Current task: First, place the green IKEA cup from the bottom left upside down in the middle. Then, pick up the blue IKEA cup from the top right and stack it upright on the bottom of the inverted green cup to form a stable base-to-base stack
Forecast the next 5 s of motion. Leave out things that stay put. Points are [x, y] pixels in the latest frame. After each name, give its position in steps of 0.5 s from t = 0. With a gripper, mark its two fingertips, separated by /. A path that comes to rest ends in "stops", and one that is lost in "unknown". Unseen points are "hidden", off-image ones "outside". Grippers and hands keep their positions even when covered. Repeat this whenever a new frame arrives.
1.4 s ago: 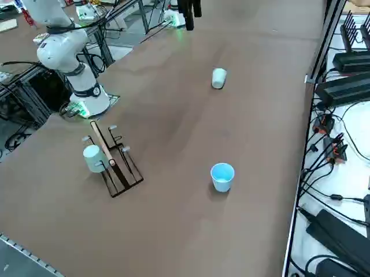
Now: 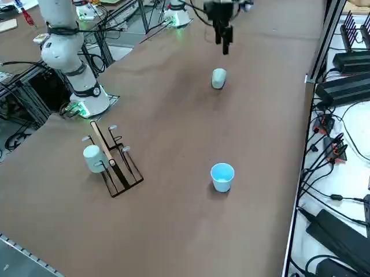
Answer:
pale green cup: [219, 78] [219, 78] [219, 78] [219, 78] [219, 78] [219, 78] [219, 78] [219, 78] [216, 80] [210, 83] [203, 92]
gripper: [225, 54]/[218, 44] [231, 66]/[216, 59] [232, 74]/[215, 71] [230, 78]/[213, 75] [229, 80]/[212, 78] [227, 83]/[211, 82] [226, 83]/[211, 82] [226, 83]/[211, 82] [227, 82]/[211, 80] [220, 87]/[203, 83] [201, 91]/[185, 85]

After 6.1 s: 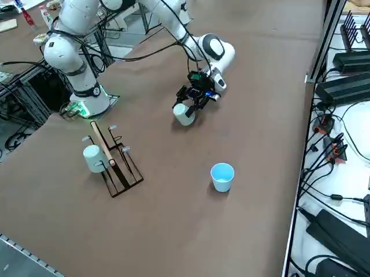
pale green cup: [184, 114] [183, 119] [185, 122] [187, 122] stops
gripper: [187, 116]/[175, 109] [186, 122]/[174, 115] [187, 124]/[175, 117] [192, 123]/[178, 116] [196, 120]/[182, 113] [200, 111]/[187, 105] [212, 96]/[200, 90] [217, 101]/[209, 92] [217, 120]/[215, 104] [221, 142]/[219, 124] [224, 161]/[222, 143]

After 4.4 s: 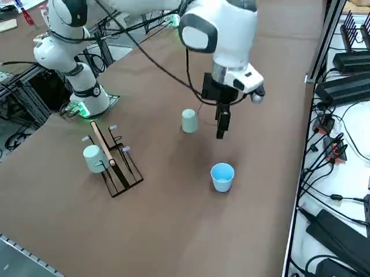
blue cup: [222, 177] [222, 177] [222, 177] [222, 177] [222, 177] [221, 177] [223, 163] [225, 148] [216, 130] [204, 109] [191, 89]
gripper: [219, 137]/[218, 119] [224, 159]/[222, 141] [222, 165]/[219, 148] [221, 169]/[217, 152] [220, 173]/[216, 159] [219, 170]/[219, 167] [221, 168]/[221, 168] [224, 146]/[224, 145] [219, 103]/[219, 102] [204, 79]/[204, 79] [194, 82]/[195, 82]

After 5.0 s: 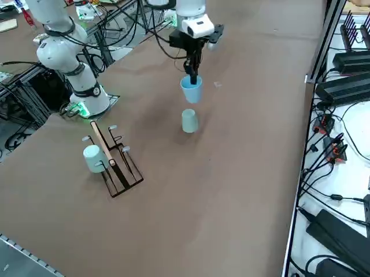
blue cup: [191, 89] [189, 94] [188, 98] [187, 100] [187, 102] stops
gripper: [194, 82]/[195, 82] [190, 86]/[190, 86] [190, 93]/[191, 92] [191, 93]/[191, 93] [190, 96]/[190, 95] [189, 97]/[190, 97] [189, 99]/[189, 97] [186, 102]/[192, 92] [186, 101]/[193, 89] [186, 97]/[193, 85] [188, 91]/[196, 79]

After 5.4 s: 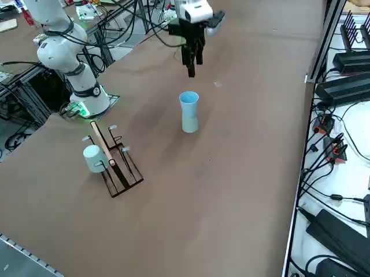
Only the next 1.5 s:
gripper: [192, 77]/[200, 65] [192, 59]/[201, 46] [192, 42]/[201, 30] [184, 31]/[194, 19]

